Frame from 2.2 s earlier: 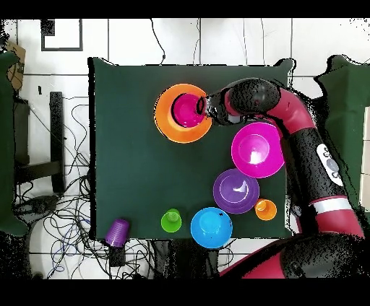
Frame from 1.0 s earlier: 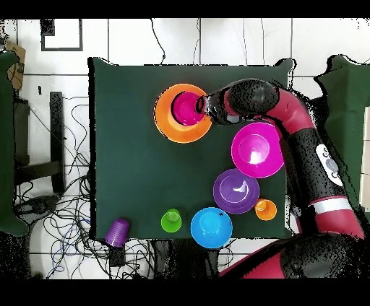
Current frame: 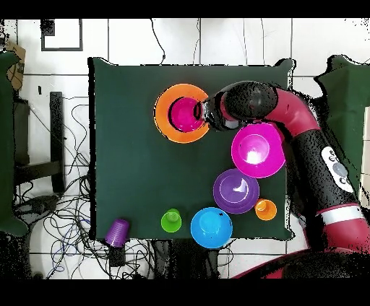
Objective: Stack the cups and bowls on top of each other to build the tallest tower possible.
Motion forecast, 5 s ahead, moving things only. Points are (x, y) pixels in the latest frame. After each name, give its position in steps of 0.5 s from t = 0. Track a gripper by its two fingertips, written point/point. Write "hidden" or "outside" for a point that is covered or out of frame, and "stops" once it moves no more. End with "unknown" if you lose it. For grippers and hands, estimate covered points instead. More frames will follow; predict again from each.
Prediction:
pink cup: (187, 114) (189, 113) (191, 113) (194, 115) (195, 116) (195, 114) (193, 113) (191, 115) (189, 117) (187, 117) (185, 116)
gripper: (197, 114)/(197, 114) (201, 112)/(201, 112) (202, 112)/(202, 112) (205, 115)/(205, 115) (206, 116)/(206, 116) (207, 113)/(207, 113) (204, 112)/(204, 112) (201, 115)/(201, 115) (199, 117)/(199, 117) (198, 117)/(198, 117) (195, 115)/(195, 115)

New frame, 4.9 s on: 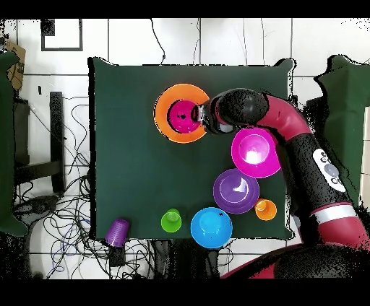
gripper: (196, 116)/(196, 116) (196, 113)/(196, 113) (196, 113)/(196, 113) (193, 113)/(198, 113) (189, 113)/(200, 113) (194, 114)/(205, 115) (202, 111)/(213, 111) (206, 110)/(218, 111) (205, 113)/(217, 114) (208, 116)/(221, 117) (230, 111)/(242, 112)

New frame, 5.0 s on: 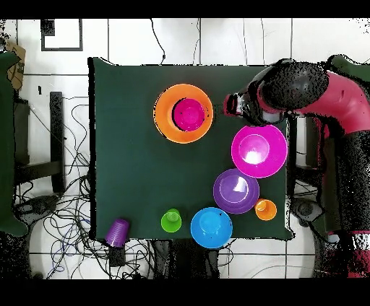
gripper: (230, 111)/(243, 112) (243, 113)/(255, 114) (250, 123)/(263, 123) (266, 127)/(279, 128) (263, 129)/(275, 130) (245, 132)/(256, 131) (229, 141)/(240, 139) (226, 144)/(238, 142) (230, 146)/(242, 145) (230, 149)/(241, 148) (230, 150)/(242, 149)

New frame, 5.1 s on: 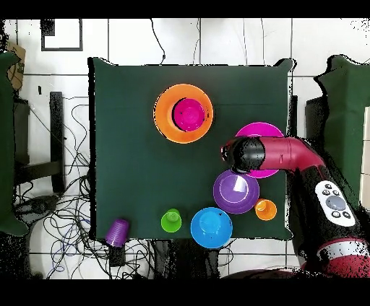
magenta bowl: (259, 150) (259, 150) (259, 150) (259, 150) (259, 150) (261, 151) (261, 151) (261, 150) (260, 149) (262, 148) (266, 146)
gripper: (231, 151)/(242, 149) (229, 161)/(241, 159) (230, 166)/(241, 165) (226, 167)/(237, 165) (221, 163)/(232, 162) (224, 157)/(235, 156) (231, 150)/(243, 149) (232, 144)/(243, 143) (226, 147)/(237, 147) (235, 144)/(238, 144) (242, 139)/(243, 139)

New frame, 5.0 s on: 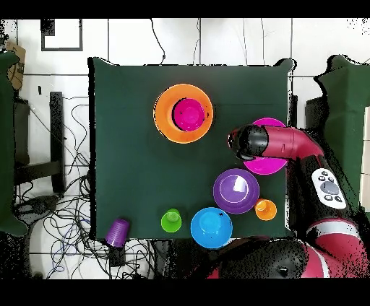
magenta bowl: (266, 146) (272, 135) (282, 141) (284, 147) (258, 132) (247, 140) (238, 147) (217, 147) (213, 142) (221, 145) (224, 136)
gripper: (242, 139)/(243, 139) (247, 140)/(249, 140) (255, 147)/(257, 147) (257, 147)/(258, 147) (227, 137)/(228, 137) (215, 135)/(217, 135) (209, 136)/(210, 137) (190, 137)/(191, 137) (187, 136)/(188, 137) (197, 133)/(198, 134) (194, 116)/(195, 117)

